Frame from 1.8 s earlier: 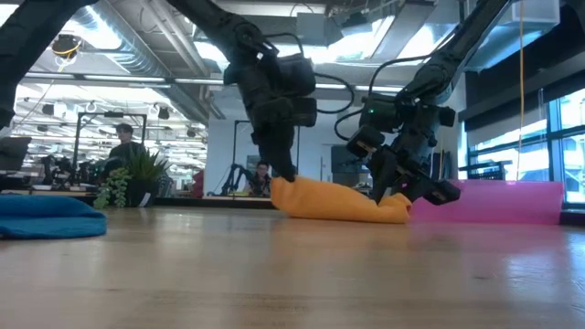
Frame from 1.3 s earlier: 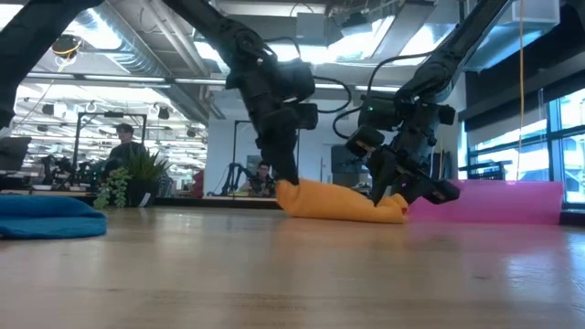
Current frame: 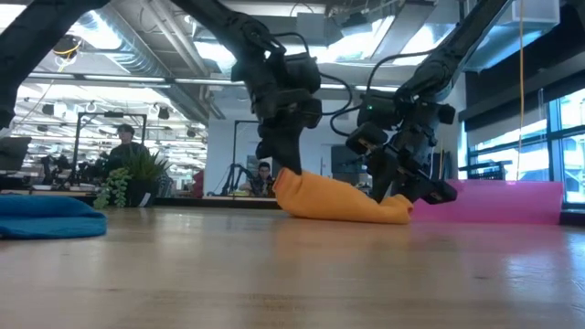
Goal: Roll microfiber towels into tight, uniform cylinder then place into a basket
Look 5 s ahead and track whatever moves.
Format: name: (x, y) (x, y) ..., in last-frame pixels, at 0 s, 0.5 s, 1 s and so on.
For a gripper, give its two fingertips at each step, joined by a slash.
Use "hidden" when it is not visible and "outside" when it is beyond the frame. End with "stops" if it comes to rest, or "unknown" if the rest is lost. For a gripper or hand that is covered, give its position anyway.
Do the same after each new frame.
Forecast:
robot's left gripper: (300, 173)/(300, 173) (302, 181)/(302, 181) (302, 198)/(302, 198) (294, 212)/(294, 212) (292, 213)/(292, 213) (292, 214)/(292, 214) (278, 219)/(278, 219) (283, 221)/(283, 221) stops
robot's right gripper: (378, 210)/(395, 221) (378, 210)/(395, 221) (379, 210)/(395, 221) (378, 208)/(395, 220) (376, 198)/(391, 209) (371, 168)/(384, 179) (368, 166)/(378, 176) (394, 126)/(394, 140) (410, 99)/(401, 114) (410, 98)/(401, 113) (375, 85)/(369, 101)

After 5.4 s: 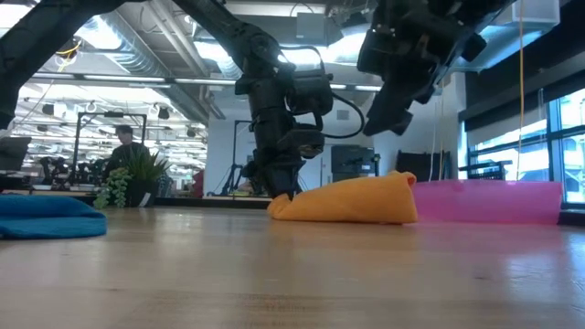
orange microfiber towel: (346, 200) (346, 201) (346, 202) (346, 203) (346, 203) (346, 203) (349, 203) (357, 202) stops
robot's left gripper: (288, 220)/(288, 220) (288, 220)/(288, 220) (289, 220)/(289, 220) (289, 220)/(289, 220) (289, 220)/(289, 220) (289, 220)/(289, 220) (289, 220)/(289, 220) (306, 216)/(306, 216) (305, 215)/(305, 215) (299, 217)/(305, 214) (296, 175)/(301, 170)
robot's right gripper: (370, 118)/(365, 133) (368, 143)/(362, 164) (361, 178)/(355, 189) (357, 210)/(352, 213) (355, 222)/(351, 220) (355, 224)/(351, 220) (353, 223)/(350, 220) stops

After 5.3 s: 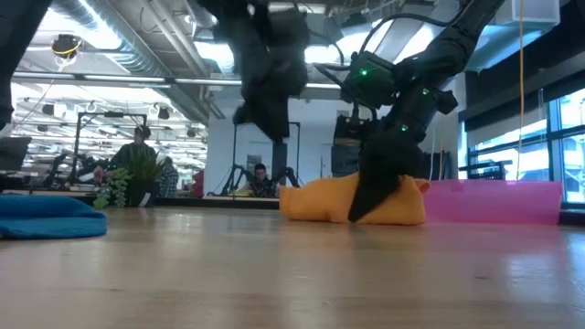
orange microfiber towel: (355, 199) (393, 179) (431, 158) (453, 157) (449, 184) (447, 195) (446, 196) (447, 187) stops
pink plastic basket: (482, 202) (482, 202) (482, 202) (481, 202) (480, 202) (477, 202) (473, 202) stops
robot's left gripper: (283, 142)/(288, 137) (261, 67)/(266, 61) (259, 56)/(263, 50) stops
robot's right gripper: (352, 219)/(351, 219) (361, 159)/(362, 160) (436, 143)/(437, 143) (442, 174)/(443, 174) (432, 208)/(434, 208) (426, 215)/(431, 214) (420, 213)/(435, 213) (417, 198)/(432, 200) (416, 198)/(430, 200) (411, 203)/(429, 205) (413, 203)/(426, 205)

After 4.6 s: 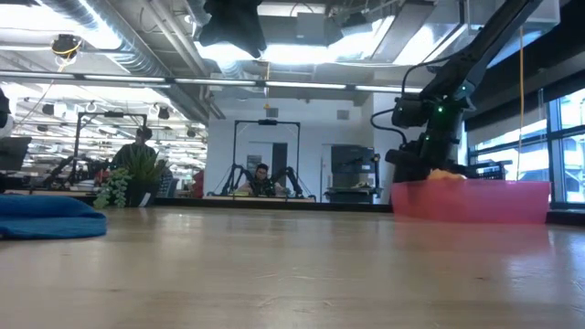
pink plastic basket: (470, 201) (469, 201) (468, 201) (466, 201) (464, 201) (459, 201) (454, 200) stops
robot's left gripper: (260, 55)/(264, 49) (260, 55)/(264, 49) (260, 55)/(264, 49) (260, 55)/(264, 49) (260, 55)/(264, 49) (260, 55)/(264, 49) (260, 55)/(264, 49) (259, 55)/(264, 49) (179, 65)/(186, 60) (96, 99)/(107, 96) (68, 199)/(78, 196)
robot's right gripper: (410, 202)/(428, 205) (412, 203)/(427, 205) (409, 203)/(431, 206) (408, 197)/(430, 203) (419, 201)/(441, 203) (407, 192)/(427, 199) (407, 175)/(428, 178) (435, 187)/(457, 185) (412, 124)/(428, 131) (385, 64)/(382, 87) (383, 57)/(379, 81)

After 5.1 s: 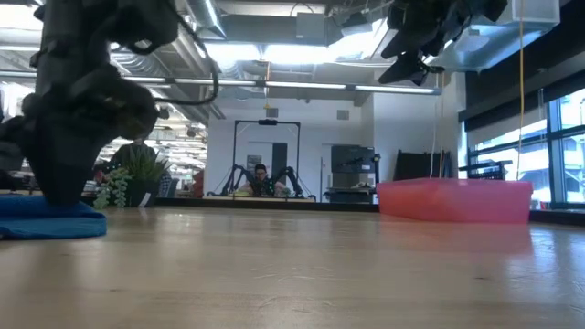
blue microfiber towel: (41, 217) (69, 216) (84, 216) (87, 216) (87, 216) (87, 216) (87, 216) (87, 216) (84, 215) (55, 192) (64, 178)
robot's left gripper: (58, 208)/(68, 206) (108, 229)/(118, 226) (171, 205)/(178, 200) (100, 111)/(105, 101) outside outside outside outside outside outside (42, 87)/(42, 87)
robot's right gripper: (383, 57)/(379, 81) (383, 57)/(379, 81) (383, 58)/(379, 81) (385, 35)/(372, 61) (373, 6)/(357, 32) (373, 6)/(357, 33) (373, 6)/(357, 33) (369, 11)/(356, 37) (366, 18)/(354, 43) (335, 66)/(321, 83) (289, 94)/(275, 105)

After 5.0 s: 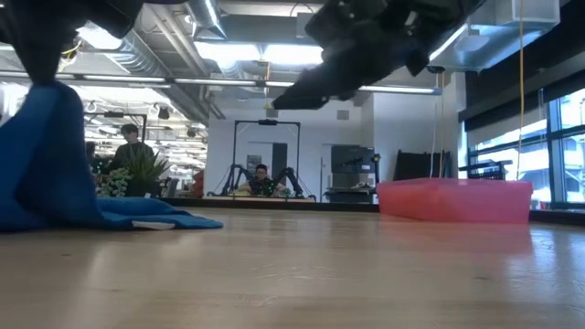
blue microfiber towel: (64, 178) (78, 178) (151, 167) (181, 161) (184, 137) (199, 102) (122, 123) (186, 117) (182, 116) (178, 116) (174, 115)
robot's left gripper: (42, 87)/(42, 87) (107, 99)/(107, 99) (165, 48)/(165, 48) (175, 40)/(175, 40) (175, 14)/(175, 14) outside outside outside outside stops
robot's right gripper: (289, 94)/(275, 105) (215, 83)/(210, 93) (191, 82)/(190, 95) (189, 90)/(195, 102) (204, 122)/(210, 129) (203, 119)/(208, 127) (198, 104)/(200, 116) (195, 103)/(198, 114) (199, 110)/(201, 120) (203, 116)/(204, 126) (213, 135)/(213, 138)

